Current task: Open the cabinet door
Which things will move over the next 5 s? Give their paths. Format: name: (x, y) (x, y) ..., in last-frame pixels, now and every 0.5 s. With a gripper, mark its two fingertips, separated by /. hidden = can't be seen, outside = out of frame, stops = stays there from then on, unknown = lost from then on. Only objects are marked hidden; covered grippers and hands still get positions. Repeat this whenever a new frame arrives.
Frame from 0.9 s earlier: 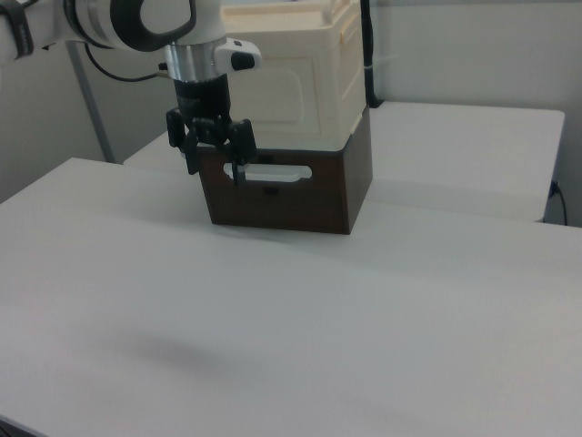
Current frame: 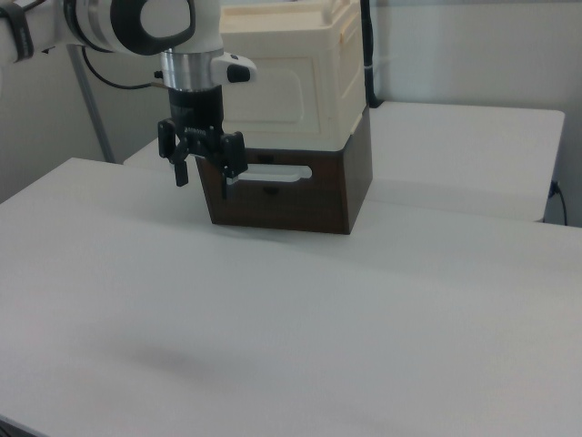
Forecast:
gripper: (228, 197)/(186, 186) (226, 199)/(184, 188) (245, 179)/(202, 170) (225, 148)/(182, 142) (222, 114)/(182, 110) (218, 91)/(185, 89) (212, 96)/(189, 94) (206, 89)/(194, 88) (203, 89)/(198, 89) (202, 91)/(197, 91) (193, 102)/(188, 102)

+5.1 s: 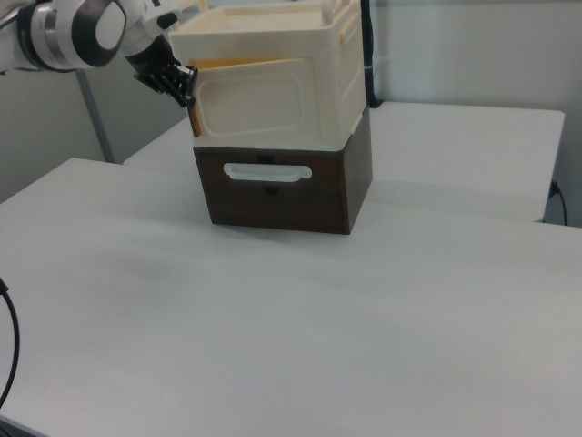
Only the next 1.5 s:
cream cabinet door with orange handle: (256, 101) (266, 109) (277, 117) (288, 125)
gripper: (193, 103)/(188, 103) (221, 136)/(187, 132) (224, 164)/(181, 156) (225, 168)/(181, 160)

